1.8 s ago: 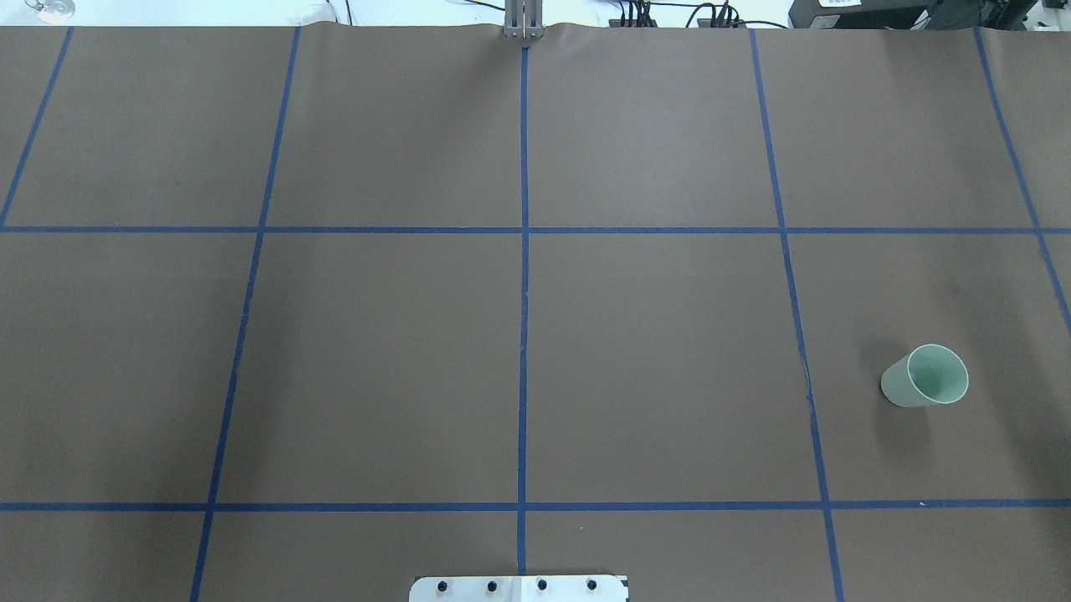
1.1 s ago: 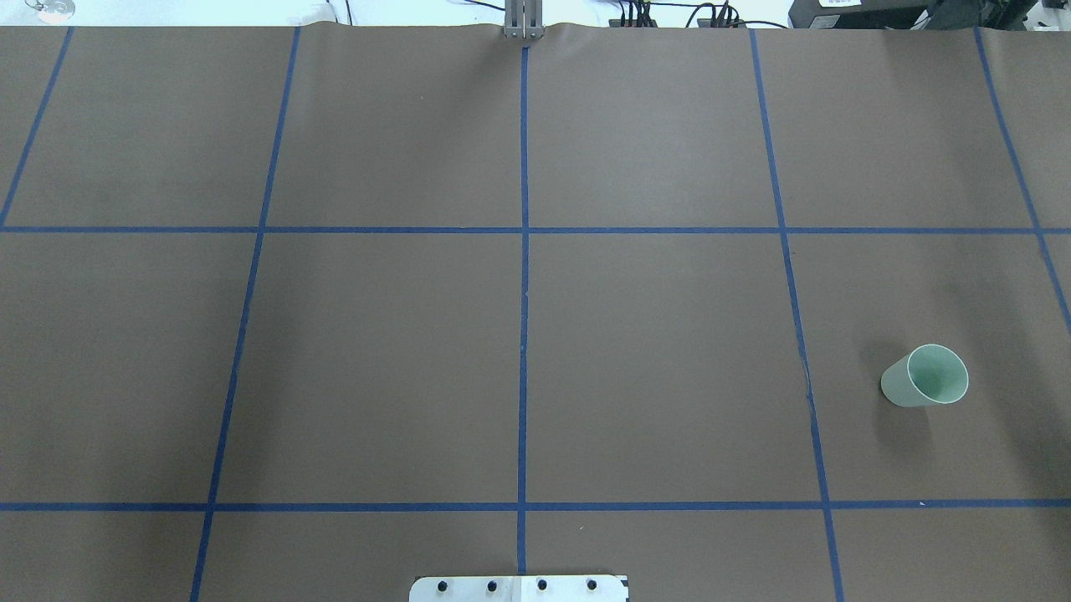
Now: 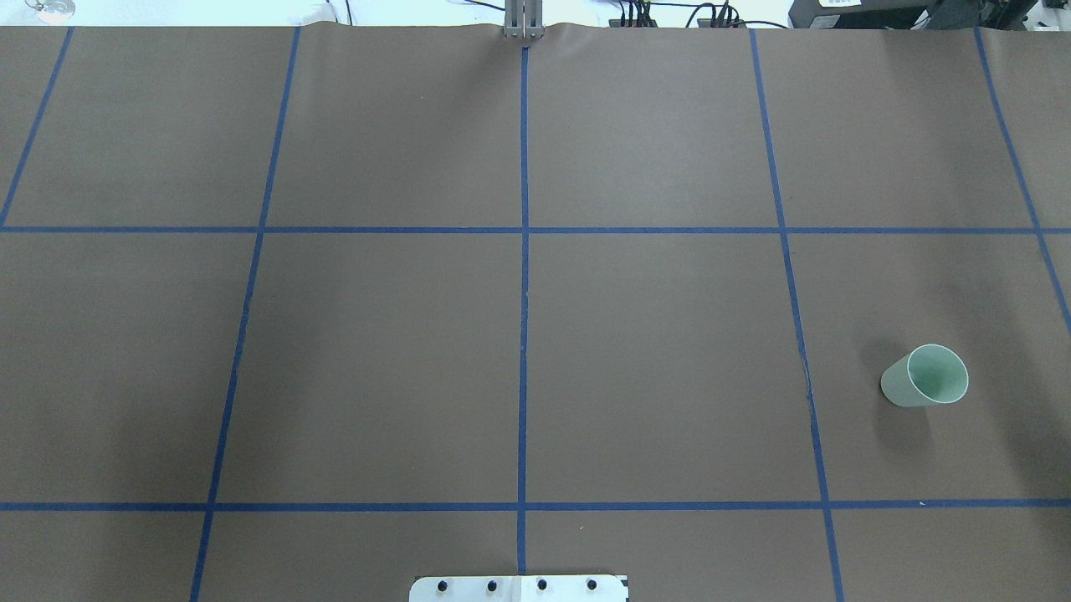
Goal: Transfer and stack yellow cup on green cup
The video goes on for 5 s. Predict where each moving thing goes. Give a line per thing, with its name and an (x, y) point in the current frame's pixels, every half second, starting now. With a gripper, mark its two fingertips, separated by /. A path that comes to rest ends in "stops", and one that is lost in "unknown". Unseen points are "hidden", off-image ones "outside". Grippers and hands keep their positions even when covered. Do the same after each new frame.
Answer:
robot's right gripper: outside outside outside (984, 221)/(1040, 198) (942, 238)/(994, 212) (929, 248)/(980, 221) (908, 262)/(957, 234) (896, 264)/(943, 235) stops

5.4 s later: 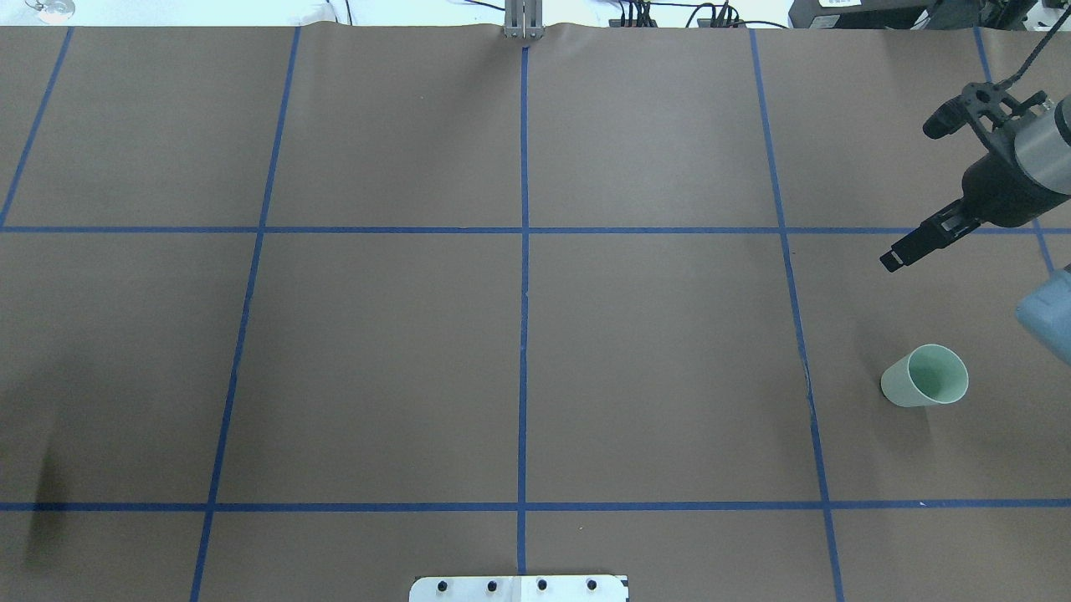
yellow cup: hidden hidden hidden hidden hidden hidden hidden hidden (414, 208) (491, 249) (563, 284)
robot's left gripper: outside outside outside outside outside outside (60, 147)/(116, 139) (244, 175)/(293, 177) (404, 216)/(450, 230) (505, 268)/(548, 289) (548, 282)/(585, 312)
robot's right gripper: (888, 264)/(934, 236) (887, 264)/(934, 236) (887, 264)/(933, 235) (890, 264)/(938, 235) (913, 240)/(964, 214) (931, 208)/(989, 189) (933, 203)/(992, 186) (920, 201)/(981, 195) (869, 194)/(928, 197) (723, 180)/(785, 186) (649, 176)/(710, 182)

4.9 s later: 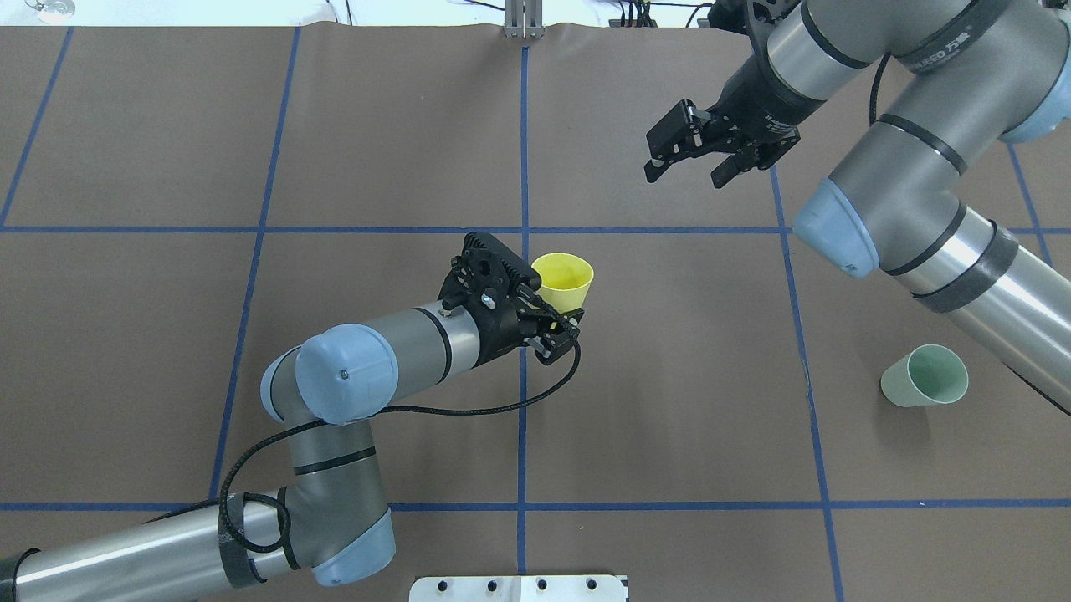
yellow cup: (561, 286) (577, 266) (575, 258) (571, 246) (566, 238) (566, 237) (574, 237) (580, 238) (587, 240) stops
robot's left gripper: (545, 282)/(582, 312) (565, 261)/(600, 294) (563, 254)/(598, 287) (558, 242)/(593, 275) (553, 233)/(587, 265) (556, 232)/(590, 264) (563, 233)/(597, 265) (564, 237)/(598, 269) (580, 237)/(614, 270) stops
robot's right gripper: (652, 177)/(714, 182) (619, 177)/(679, 184) (590, 200)/(648, 206) (583, 217)/(638, 224) (582, 230)/(633, 238) (581, 236)/(627, 244) (589, 236)/(621, 242) (596, 230)/(624, 236) (597, 230)/(624, 236) (604, 233)/(621, 236) (613, 235)/(617, 235)

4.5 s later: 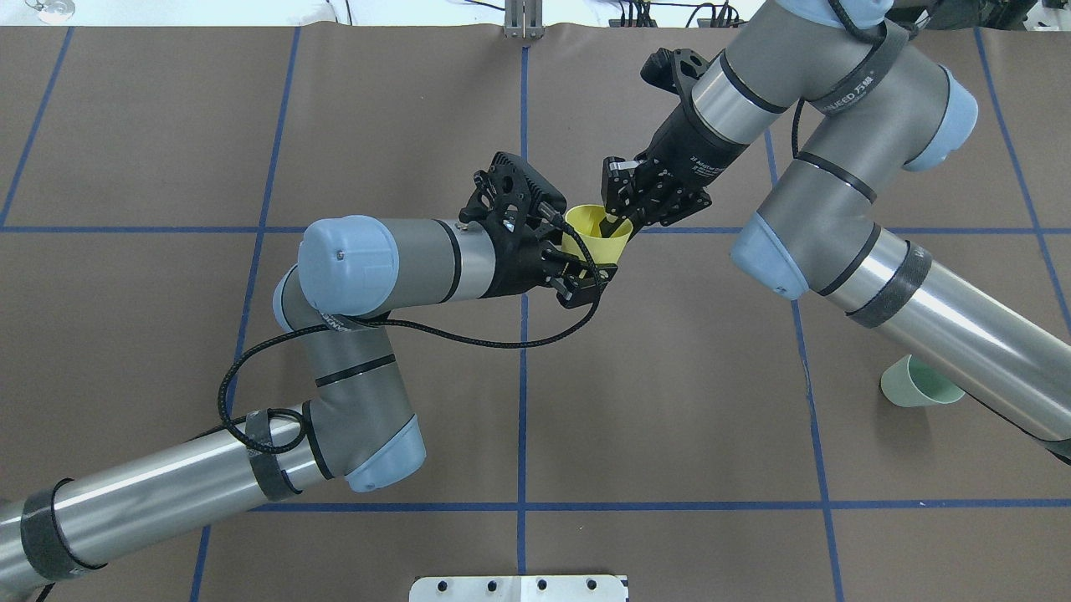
yellow cup: (594, 241) (593, 240) (593, 239) (605, 231) (630, 215) (703, 173) (773, 143) (865, 161) (952, 240) (971, 302) (963, 317)
robot's left gripper: (582, 237)/(616, 270) (582, 237)/(616, 270) (579, 235)/(618, 271) (569, 227)/(617, 268) (568, 224)/(616, 264) (559, 213)/(608, 253) (476, 158)/(526, 188) (360, 105)/(412, 131) (294, 85)/(345, 113) (287, 85)/(338, 113) (286, 85)/(336, 113)
robot's right gripper: (605, 233)/(621, 236) (613, 235)/(617, 235) (613, 235)/(616, 236) (617, 236)/(621, 237) (637, 225)/(640, 226) (725, 170)/(728, 171) (794, 126)/(797, 126) (887, 150)/(890, 150) (1003, 234)/(1007, 233) (992, 297)/(995, 296) (979, 312)/(983, 311)

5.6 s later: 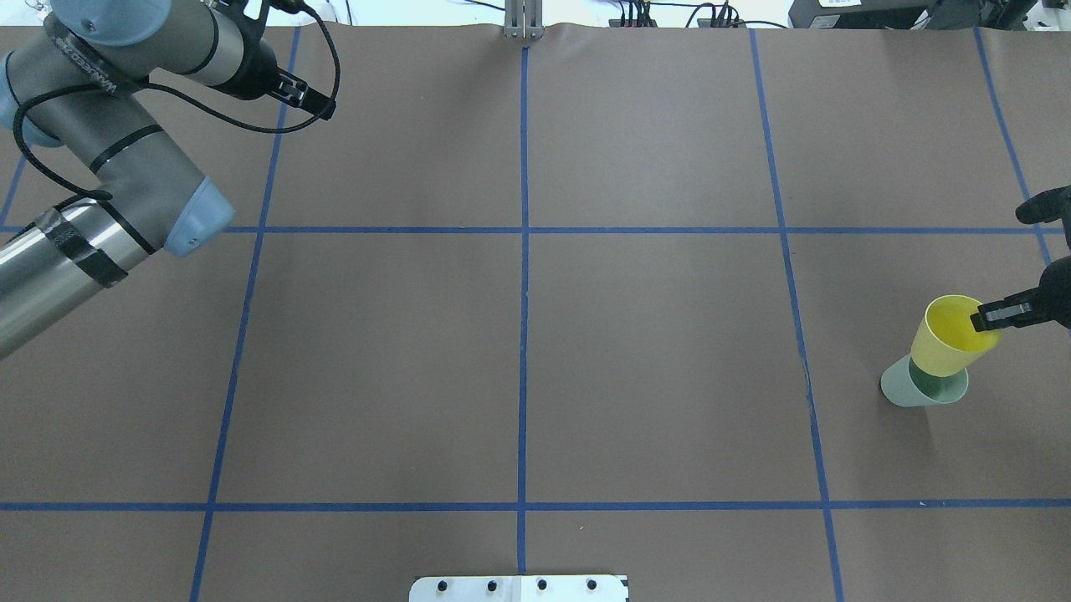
yellow cup: (952, 336) (946, 341) (940, 346) (937, 366) stops
robot's left gripper: (285, 85)/(336, 113) (285, 84)/(335, 112) (284, 85)/(335, 113) (285, 85)/(336, 113) (272, 74)/(323, 102) (161, 27)/(210, 56) outside/(49, 39) outside outside outside outside
robot's right gripper: (979, 323)/(982, 322) (975, 331)/(978, 330) (970, 330)/(973, 330) (949, 328)/(980, 321) (938, 327)/(1003, 313) (967, 294)/(1034, 285) (1039, 239)/outside outside outside outside outside

